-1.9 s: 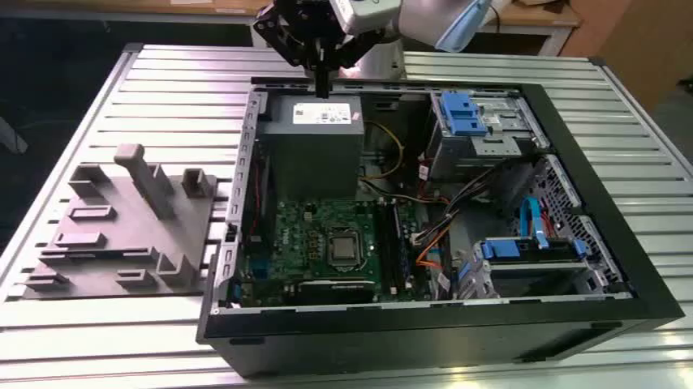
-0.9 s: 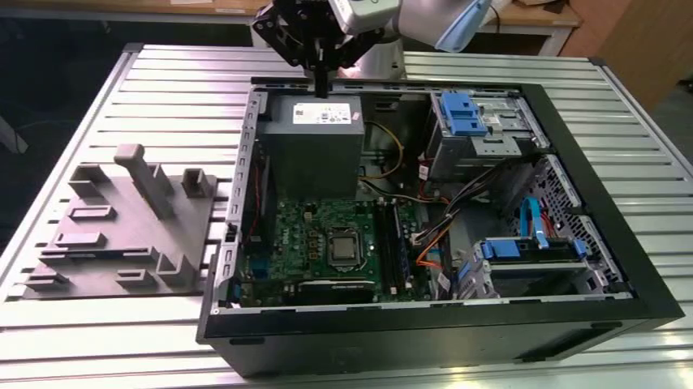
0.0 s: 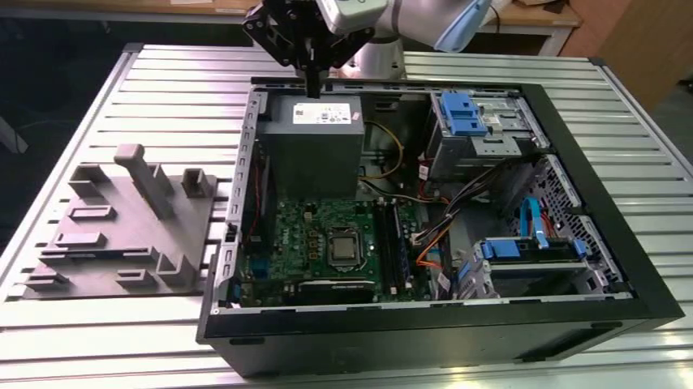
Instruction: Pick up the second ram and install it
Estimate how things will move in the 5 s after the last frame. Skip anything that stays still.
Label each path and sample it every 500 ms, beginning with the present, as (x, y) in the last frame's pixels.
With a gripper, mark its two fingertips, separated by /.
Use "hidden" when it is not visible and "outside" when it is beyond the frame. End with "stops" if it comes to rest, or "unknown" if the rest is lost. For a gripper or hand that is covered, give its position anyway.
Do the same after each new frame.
gripper: (315, 94)/(315, 94) (308, 94)/(308, 94) (302, 94)/(302, 94) (295, 94)/(295, 94) (288, 95)/(288, 95) (281, 95)/(281, 95) (275, 95)/(274, 95) (268, 95)/(268, 95) (262, 95)/(262, 95) (256, 95)/(256, 95) (249, 95)/(249, 95)

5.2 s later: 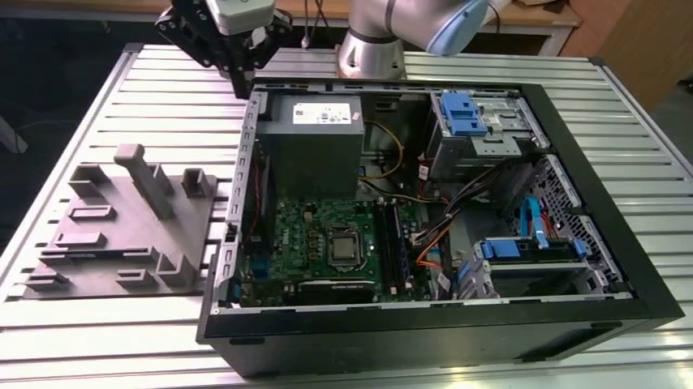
gripper: (246, 95)/(246, 95) (238, 95)/(238, 95) (230, 95)/(230, 95) (223, 95)/(223, 95) (216, 95)/(215, 95) (209, 95)/(208, 95) (202, 94)/(202, 94) (195, 95)/(195, 95) (188, 95)/(188, 95) (179, 96)/(179, 96) (171, 97)/(171, 97)

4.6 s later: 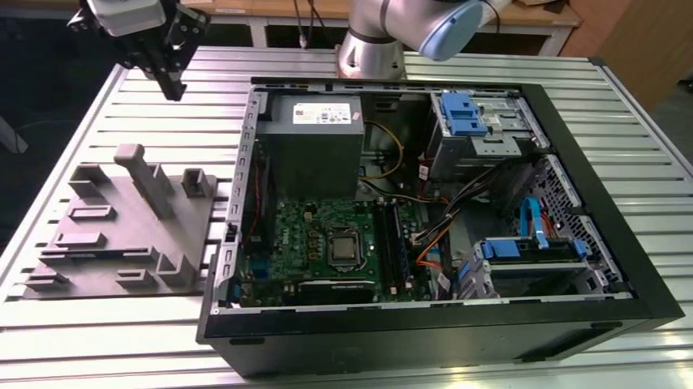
gripper: (177, 96)/(177, 96) (170, 97)/(170, 97) (163, 98)/(163, 98) (159, 98)/(159, 98) (156, 98)/(155, 98) (151, 98)/(151, 98) (147, 98)/(147, 98) (141, 98)/(141, 98) (135, 98)/(135, 98) (128, 98)/(128, 98) (121, 99)/(121, 99)

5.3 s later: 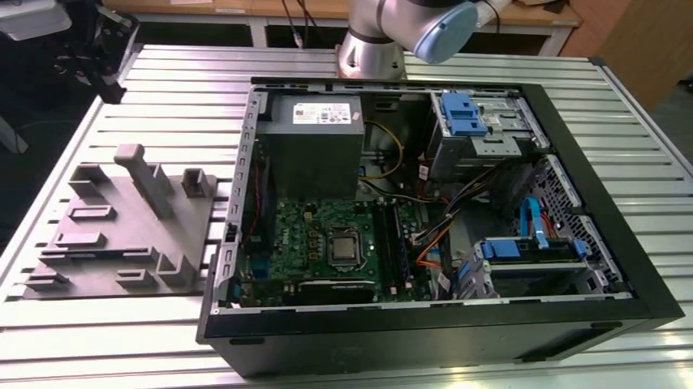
gripper: (117, 99)/(117, 99) (109, 101)/(109, 101) (104, 105)/(104, 105) (102, 111)/(101, 111) (98, 119)/(98, 119) (94, 129)/(93, 129) (90, 139)/(90, 139) (86, 150)/(86, 150) (84, 160)/(83, 160) (83, 168)/(83, 168) (84, 176)/(84, 176)

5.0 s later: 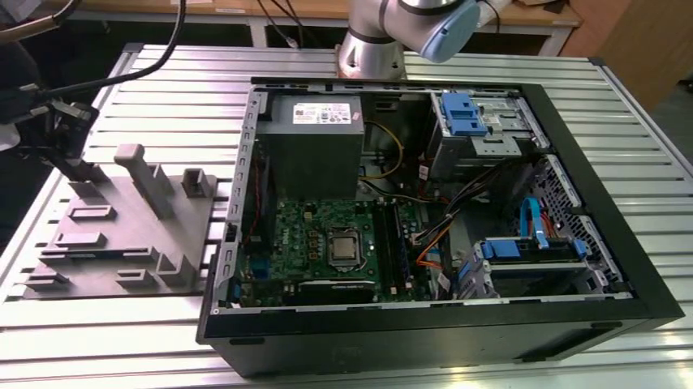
gripper: (84, 176)/(84, 176) (85, 182)/(84, 182) (80, 187)/(80, 187) (80, 192)/(79, 192) (80, 196)/(79, 196) (80, 196)/(80, 196) (80, 196)/(80, 196) (81, 197)/(81, 197) (82, 199)/(82, 199) stops

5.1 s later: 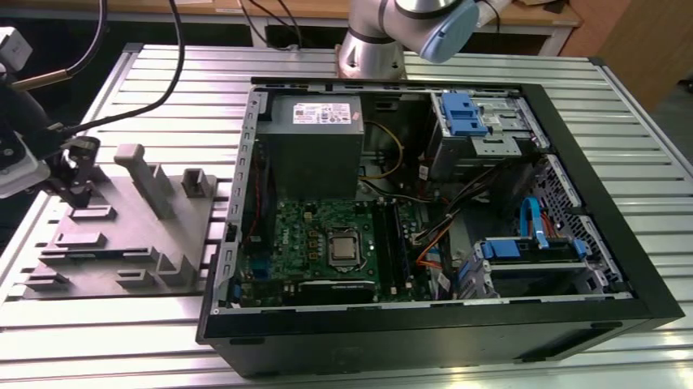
gripper: (85, 202)/(85, 202) (86, 204)/(86, 204) (87, 205)/(87, 205) (88, 206)/(88, 206) (89, 207)/(89, 208) (90, 209)/(90, 209) (91, 210)/(91, 210) (92, 212)/(91, 212) (93, 214)/(92, 214) stops

